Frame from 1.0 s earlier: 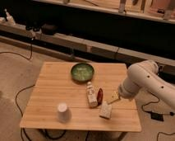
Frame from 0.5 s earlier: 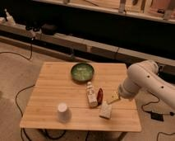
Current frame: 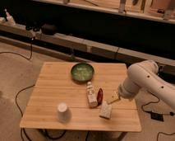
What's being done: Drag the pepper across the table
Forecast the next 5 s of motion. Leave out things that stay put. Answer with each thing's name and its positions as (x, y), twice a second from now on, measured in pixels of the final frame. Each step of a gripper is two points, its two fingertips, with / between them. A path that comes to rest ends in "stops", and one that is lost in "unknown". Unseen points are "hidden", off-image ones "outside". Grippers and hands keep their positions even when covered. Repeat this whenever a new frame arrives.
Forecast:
white labelled bottle: (92, 95) (92, 95) (92, 95) (92, 95) (92, 95) (92, 95) (91, 95) (91, 95) (90, 95) (82, 94) (83, 94)
robot's right gripper: (129, 102)/(110, 105) (129, 102)/(110, 105) (129, 102)/(110, 105) (131, 100)/(111, 100) (129, 99)/(110, 98) (129, 99)/(110, 97) (125, 95)/(106, 93) (118, 94)/(100, 91) (112, 95)/(95, 93) (107, 97)/(92, 95) (103, 97)/(94, 96)

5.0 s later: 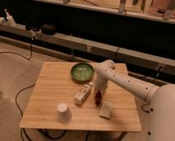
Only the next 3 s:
red pepper: (98, 97) (99, 97) (99, 97) (98, 97) (102, 94) (107, 90) (112, 86)
robot's right gripper: (103, 97)/(94, 96) (104, 96)/(94, 95) (104, 96)/(94, 95) (103, 96)/(95, 95) (100, 95)/(98, 95) (107, 92)/(104, 91) (115, 88)/(113, 87)

